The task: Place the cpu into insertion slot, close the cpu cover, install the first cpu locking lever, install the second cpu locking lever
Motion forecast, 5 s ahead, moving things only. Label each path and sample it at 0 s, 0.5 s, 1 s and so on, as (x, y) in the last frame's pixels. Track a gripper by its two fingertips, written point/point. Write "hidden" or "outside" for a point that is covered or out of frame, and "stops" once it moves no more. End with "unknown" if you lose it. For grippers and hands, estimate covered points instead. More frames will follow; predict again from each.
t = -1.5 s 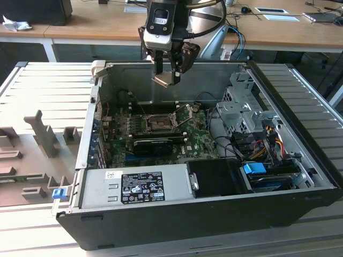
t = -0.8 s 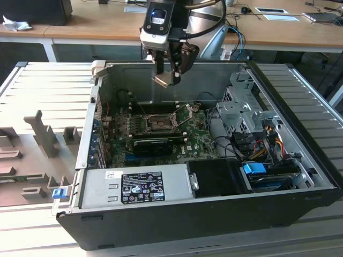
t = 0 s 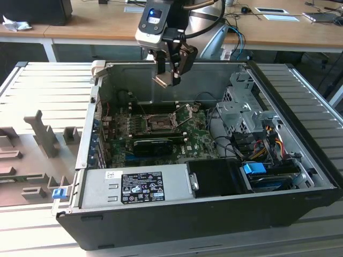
gripper: (175, 89)/(162, 79) (175, 90)/(162, 80) (174, 91)/(162, 81) (174, 91)/(163, 81) (174, 92)/(164, 81) (174, 92)/(165, 81) (173, 93)/(166, 82) stops

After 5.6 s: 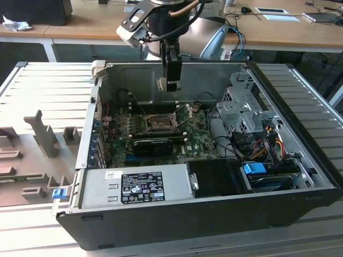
silver CPU chip: (169, 85) (169, 85) (169, 86) (169, 87) (168, 88) (168, 89) (168, 90) (168, 90) stops
gripper: (172, 95)/(169, 83) (171, 96)/(169, 84) (171, 97)/(169, 85) (171, 98)/(169, 86) (171, 99)/(169, 87) (171, 100)/(169, 88) (171, 101)/(169, 89) (171, 101)/(169, 89) stops

